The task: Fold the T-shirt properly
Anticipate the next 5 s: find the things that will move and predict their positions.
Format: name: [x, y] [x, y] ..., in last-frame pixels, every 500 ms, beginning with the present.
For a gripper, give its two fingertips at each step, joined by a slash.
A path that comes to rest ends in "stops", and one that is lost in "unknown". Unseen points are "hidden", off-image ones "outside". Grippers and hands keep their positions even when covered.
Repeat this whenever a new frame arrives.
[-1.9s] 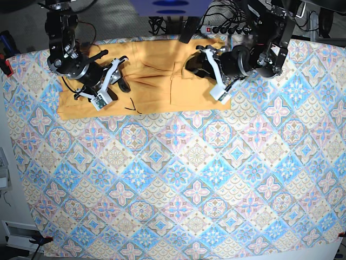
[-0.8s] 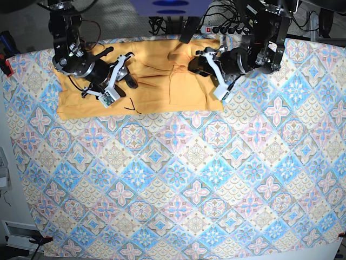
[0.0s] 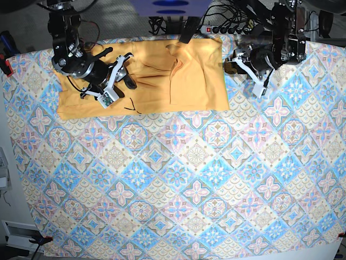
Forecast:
yellow T-shirt: [143, 77] [143, 77] [137, 79] [136, 80] [136, 80] [137, 80] [137, 80] [137, 80] [136, 81] stops
robot's left gripper: [232, 65]/[224, 64] [231, 68]/[223, 67] [218, 69]/[210, 68] [219, 76]/[211, 75] [226, 76]/[218, 76] [225, 76]/[218, 76] [226, 76]/[218, 76] [226, 76]/[218, 75] [226, 76]/[218, 76] [226, 76]/[218, 75] [226, 73]/[219, 73]
robot's right gripper: [132, 82]/[122, 89] [132, 81]/[122, 89] [132, 81]/[122, 89] [151, 71]/[143, 81] [168, 68]/[159, 78] [167, 63]/[158, 72] [170, 71]/[161, 81] [166, 71]/[161, 76] [164, 82]/[163, 83] [165, 91]/[164, 92] [157, 87]/[156, 87]

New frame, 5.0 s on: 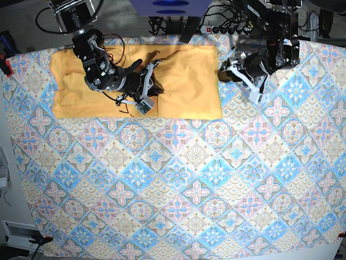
yellow T-shirt: [136, 82] [135, 82] [134, 82] [133, 82] [133, 82] [133, 82] [133, 82] [133, 82] [141, 84] [159, 86] [169, 87]
robot's left gripper: [226, 73]/[219, 73] [226, 73]/[219, 73] [226, 77]/[219, 77] [226, 76]/[218, 76] [225, 74]/[213, 72] [221, 74]/[211, 73] [215, 77]/[204, 76] [211, 75]/[205, 75] [216, 81]/[215, 81] [235, 82]/[234, 82] [246, 85]/[245, 85]
robot's right gripper: [157, 87]/[156, 87] [153, 86]/[152, 87] [147, 79]/[146, 80] [142, 85]/[136, 90] [143, 86]/[136, 91] [143, 86]/[136, 91] [143, 86]/[136, 91] [143, 86]/[136, 91] [143, 86]/[136, 92] [141, 94]/[134, 99] [101, 96]/[91, 100]

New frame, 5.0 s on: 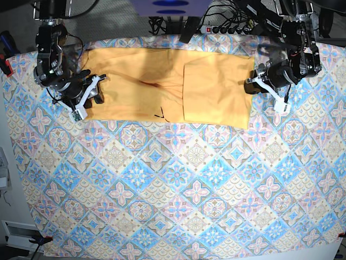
yellow T-shirt: [169, 87] [168, 87] [168, 87] [168, 87] [169, 87] [171, 87] [172, 89] [168, 106] [187, 103] [196, 101] [200, 100]
robot's left gripper: [246, 85]/[245, 85] [246, 85]/[245, 85] [246, 85]/[245, 85] [246, 85]/[245, 85] [246, 86]/[245, 86] [246, 86]/[245, 85] [240, 86]/[239, 86] [224, 91]/[223, 91] [221, 90]/[220, 90] stops
robot's right gripper: [101, 96]/[91, 100] [106, 90]/[83, 99] [105, 89]/[82, 97] [104, 84]/[82, 90] [114, 84]/[95, 90] [115, 82]/[110, 84] [112, 95]/[111, 95] [114, 122]/[113, 122] [165, 116]/[164, 117] [206, 102]/[205, 103] [220, 93]/[213, 102]

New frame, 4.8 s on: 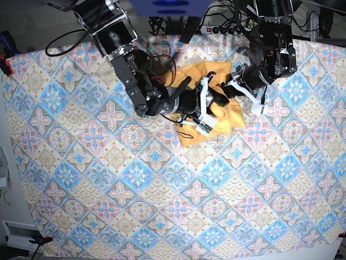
yellow T-shirt: [201, 100] [199, 100] [198, 101] [200, 101] [203, 102] [208, 103] [216, 102] [219, 100] stops
robot's left gripper: [221, 90]/[220, 90] [221, 89]/[220, 89] [222, 89]/[221, 89] [221, 89]/[220, 89] [222, 91]/[221, 91] [234, 93]/[233, 94] [245, 88]/[244, 88] [249, 86]/[237, 90] [273, 75]/[260, 85] [269, 81]/[254, 89] [250, 76]/[231, 75]
robot's right gripper: [221, 94]/[218, 100] [221, 118]/[212, 127] [161, 134]/[151, 139] [156, 109]/[153, 111] [194, 91]/[192, 94] [205, 80]/[204, 84] [191, 106]/[189, 109] [197, 90]/[195, 93] [199, 89]/[198, 92] [229, 69]/[229, 73] [206, 95]/[206, 99]

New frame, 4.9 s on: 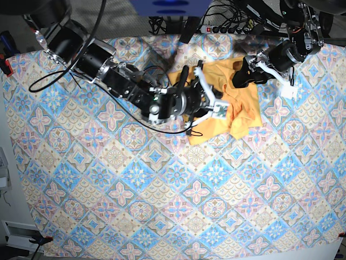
yellow T-shirt: [221, 99] [222, 97] [223, 96] [224, 94] [234, 79] [238, 76] [243, 75] [231, 93] [206, 110] [185, 124] [186, 124]
robot's left gripper: [251, 77]/[232, 77] [247, 72]/[233, 72] [238, 73]/[237, 73] [249, 63]/[248, 63] [261, 47]/[261, 48] [263, 51]/[263, 51] [279, 54]/[275, 56] [280, 72]/[276, 74] [272, 80]/[268, 82] [252, 91]/[247, 92] [245, 88]/[240, 89]
robot's right gripper: [215, 90]/[215, 93] [202, 102]/[201, 106] [203, 101]/[202, 104] [207, 103]/[205, 106] [205, 102]/[204, 106] [239, 101]/[238, 105] [231, 79]/[230, 82] [211, 104]/[210, 107] [176, 126]/[174, 129] [164, 155]/[162, 157] [188, 155]/[186, 157]

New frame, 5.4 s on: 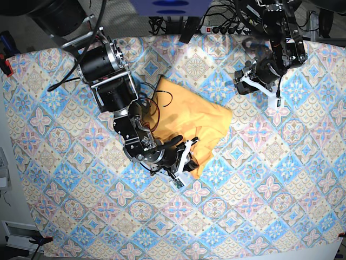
yellow T-shirt: [186, 125] [186, 125] [191, 124] [198, 122] [198, 122] [197, 122] [195, 125] [190, 129] [190, 130] [190, 131] [189, 133]
robot's left gripper: [242, 86]/[237, 87] [242, 87]/[237, 88] [242, 92]/[237, 93] [242, 91]/[237, 91] [231, 89]/[226, 89] [225, 96]/[220, 96] [234, 105]/[228, 105] [225, 131]/[220, 130] [228, 129]/[222, 127] [231, 104]/[225, 102] [228, 131]/[223, 130]
robot's right gripper: [194, 159]/[192, 161] [178, 158]/[176, 160] [202, 131]/[200, 133] [213, 134]/[211, 136] [180, 151]/[177, 153] [167, 159]/[165, 161] [149, 141]/[146, 143] [130, 125]/[128, 128] [137, 150]/[135, 152] [145, 141]/[143, 143] [138, 124]/[136, 126]

